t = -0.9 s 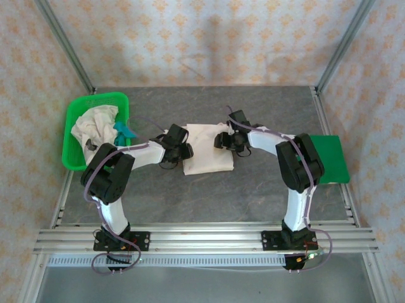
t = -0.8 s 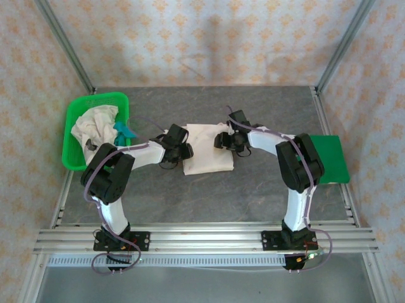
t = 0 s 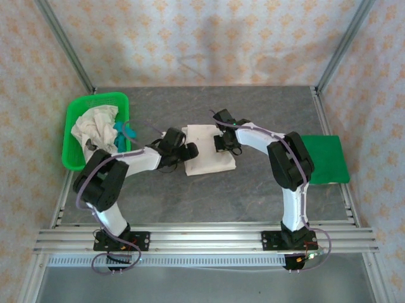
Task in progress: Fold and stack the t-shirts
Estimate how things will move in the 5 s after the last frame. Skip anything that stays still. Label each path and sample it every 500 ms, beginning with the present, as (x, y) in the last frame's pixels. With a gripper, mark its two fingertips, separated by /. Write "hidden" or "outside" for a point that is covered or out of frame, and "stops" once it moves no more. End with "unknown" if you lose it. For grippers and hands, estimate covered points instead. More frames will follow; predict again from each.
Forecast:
folded white t-shirt: (209, 150) (252, 160) (293, 159) (304, 156) (312, 152) (317, 150) (318, 150) (320, 152) stops
robot's left gripper: (178, 157)/(194, 151) (175, 149)/(196, 146) (183, 147)/(203, 149) (196, 150)/(215, 158) (197, 150)/(216, 158) (197, 150)/(216, 158) (197, 148)/(216, 156) (196, 145)/(214, 156) stops
robot's right gripper: (223, 147)/(224, 147) (265, 150)/(265, 150) (299, 147)/(299, 146) (314, 139)/(315, 138) (322, 134)/(322, 134) (329, 136)/(330, 135) (335, 140)/(336, 140) (336, 148)/(336, 148) (333, 147)/(355, 142) (324, 146)/(334, 147) (325, 151)/(349, 155)

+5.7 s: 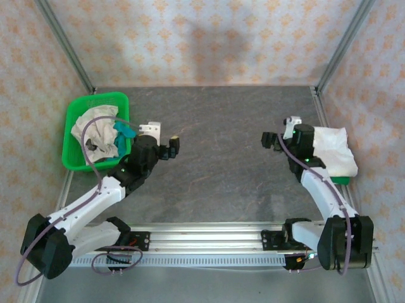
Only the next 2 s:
robot's left gripper: (150, 135)/(175, 137) (117, 155)/(142, 154) (127, 144)/(150, 145) (124, 139)/(147, 139) (124, 139)/(147, 138)
robot's right gripper: (267, 134)/(289, 135) (264, 143)/(286, 145) (270, 140)/(291, 143) stops

